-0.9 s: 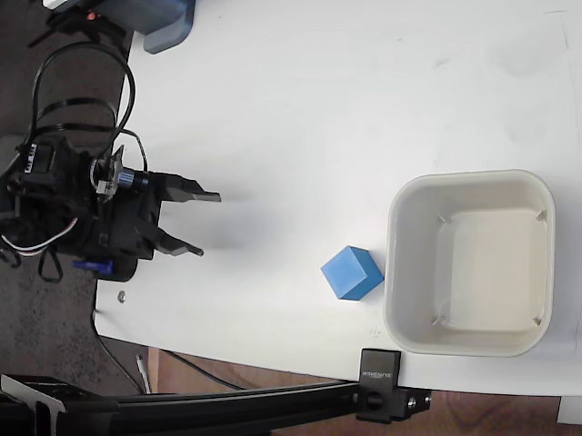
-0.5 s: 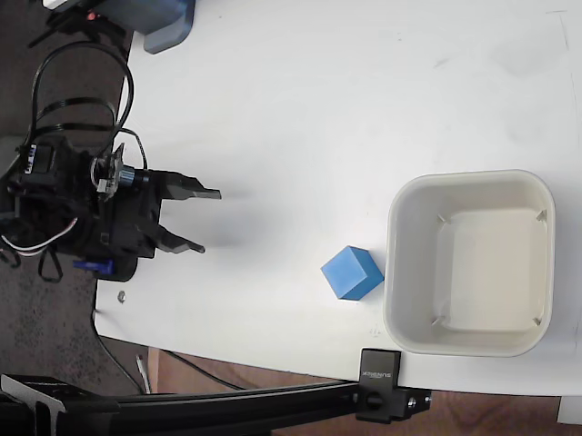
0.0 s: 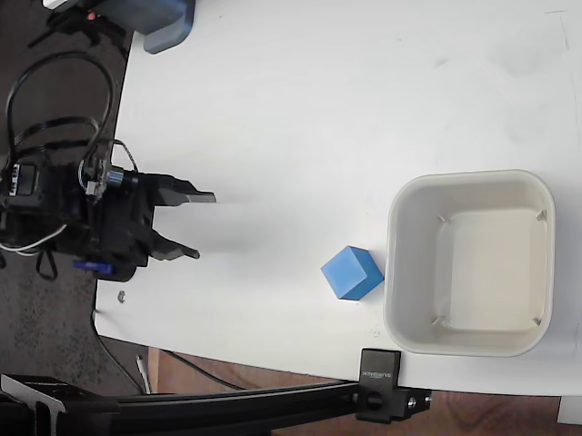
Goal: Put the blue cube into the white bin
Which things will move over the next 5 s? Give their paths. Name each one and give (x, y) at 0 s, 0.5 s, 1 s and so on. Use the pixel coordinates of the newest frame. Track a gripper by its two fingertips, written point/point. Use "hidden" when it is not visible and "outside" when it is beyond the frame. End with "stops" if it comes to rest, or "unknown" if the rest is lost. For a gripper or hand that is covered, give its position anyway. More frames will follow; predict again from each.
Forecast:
blue cube: (352, 272) (352, 272) (352, 272) (352, 272) (352, 272) (352, 272) (352, 272) (351, 269) (343, 262) (320, 234) (380, 251)
black robot gripper: (215, 197)/(198, 255) (269, 223)/(270, 282) (292, 231)/(297, 289) (315, 239)/(323, 296) (330, 243)/(342, 300) (336, 242)/(348, 298) (342, 240)/(356, 295) (346, 243)/(362, 288) (342, 240)/(357, 280) (325, 204)/(321, 260) (386, 220)/(375, 280)

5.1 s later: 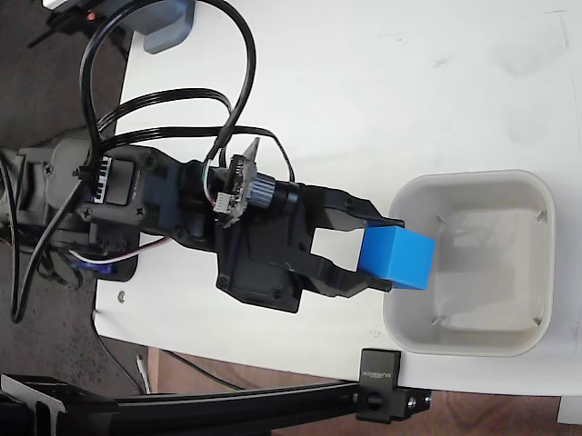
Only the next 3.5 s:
blue cube: (396, 257) (450, 258) (485, 268) (492, 270) stops
black robot gripper: (403, 226)/(390, 286) (413, 213)/(399, 275) (280, 172)/(257, 235) (222, 198)/(201, 254) stops

